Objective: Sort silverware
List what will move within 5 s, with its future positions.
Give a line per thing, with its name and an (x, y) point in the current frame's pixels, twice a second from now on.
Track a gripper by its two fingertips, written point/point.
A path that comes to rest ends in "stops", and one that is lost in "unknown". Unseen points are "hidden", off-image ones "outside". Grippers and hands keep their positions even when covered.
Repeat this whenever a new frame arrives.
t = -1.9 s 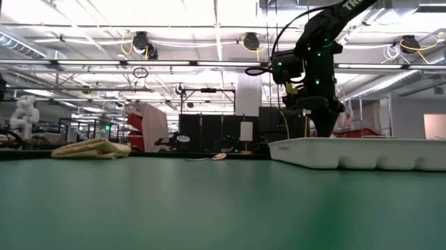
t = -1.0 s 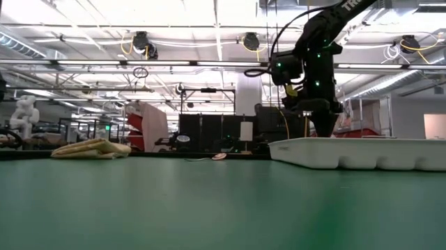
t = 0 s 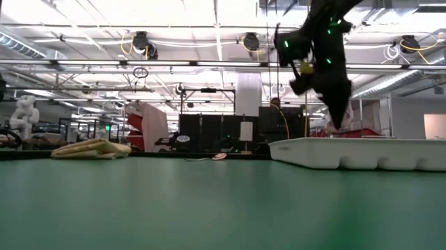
metal spoon: (208, 158) (208, 158) (208, 158) (208, 158) (212, 157) (235, 155) (243, 155) (234, 158) (234, 158) (234, 158) hidden
robot's left gripper: outside (195, 88)/(196, 88) (217, 119)/(223, 115) (204, 145)/(213, 146) (200, 169)/(203, 170) (228, 127)/(228, 127) (257, 100)/(257, 100) (235, 117)/(236, 117) (239, 144)/(239, 145) (243, 152)/(244, 153) (244, 157)/(245, 157)
robot's right gripper: (342, 131)/(342, 131) (334, 54)/(334, 54) (359, 43)/(360, 46) (358, 43)/(359, 46) (346, 38)/(348, 42) (348, 33)/(349, 37) (353, 26)/(354, 30) (356, 22)/(357, 29) (353, 21)/(355, 29) (351, 22)/(354, 30) (343, 18)/(346, 27)

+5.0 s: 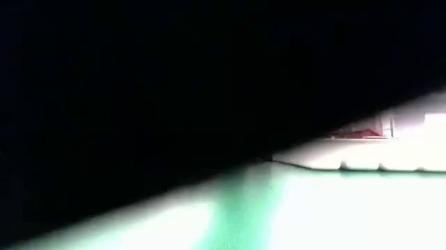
robot's left gripper: (244, 157)/(245, 157) (245, 155)/(246, 156) (252, 132)/(252, 132) (195, 38)/(195, 38) outside outside outside outside outside (147, 16)/(147, 16) (146, 23)/(146, 23)
robot's right gripper: (343, 18)/(346, 27) (342, 18)/(345, 26) (340, 28)/(344, 33) (273, 82)/(275, 82) (265, 155)/(264, 149) (257, 156)/(257, 148) (256, 167)/(255, 160) (257, 165)/(258, 159) (259, 152)/(259, 152) (259, 137)/(259, 137) (255, 157)/(255, 157)

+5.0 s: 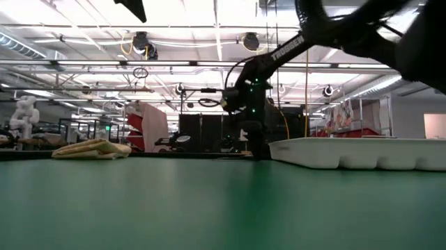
metal spoon: (236, 158) (236, 158) (236, 158) (232, 158) (224, 158) (220, 158) stops
robot's left gripper: (146, 23)/(146, 23) (145, 23)/(146, 23) (147, 23)/(147, 23) (147, 23)/(147, 23) (160, 25)/(160, 25) (155, 51)/(155, 51) (155, 51)/(156, 51) (153, 52)/(153, 51) (144, 49)/(144, 49) (131, 29)/(131, 29) (132, 25)/(132, 25)
robot's right gripper: (255, 157)/(255, 157) (239, 127)/(239, 127) (257, 151)/(257, 151) (254, 159)/(254, 159) (243, 107)/(243, 107) (241, 146)/(241, 146) (238, 154)/(238, 154) (246, 155)/(246, 155) (216, 144)/(216, 144) (219, 148)/(223, 144) (235, 176)/(241, 172)

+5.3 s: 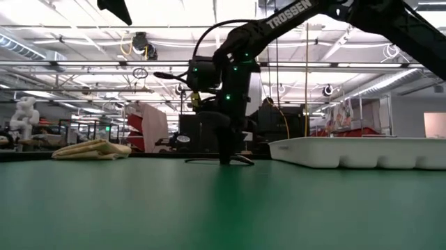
metal spoon: (220, 160) (243, 93) (272, 60) (299, 85) (302, 124) hidden hidden hidden hidden hidden hidden
robot's left gripper: (132, 25)/(133, 25) (133, 25)/(133, 25) (133, 24)/(133, 24) (137, 22)/(137, 22) (144, 20)/(144, 19) (146, 22)/(146, 22) (147, 21)/(147, 21) outside outside (146, 15)/(146, 14) (135, 51)/(135, 50)
robot's right gripper: (232, 174)/(233, 173) (215, 120)/(215, 120) (258, 49)/(258, 49) (301, 90)/(301, 90) (298, 124)/(298, 124) (298, 150)/(299, 150) (304, 132)/(317, 142) outside outside outside (383, 9)/(363, 24)

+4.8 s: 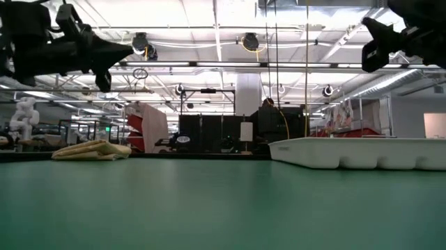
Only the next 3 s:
robot's left gripper: (136, 49)/(135, 48) (137, 59)/(136, 58) stops
robot's right gripper: (386, 1)/(365, 18) (376, 24)/(358, 39) stops

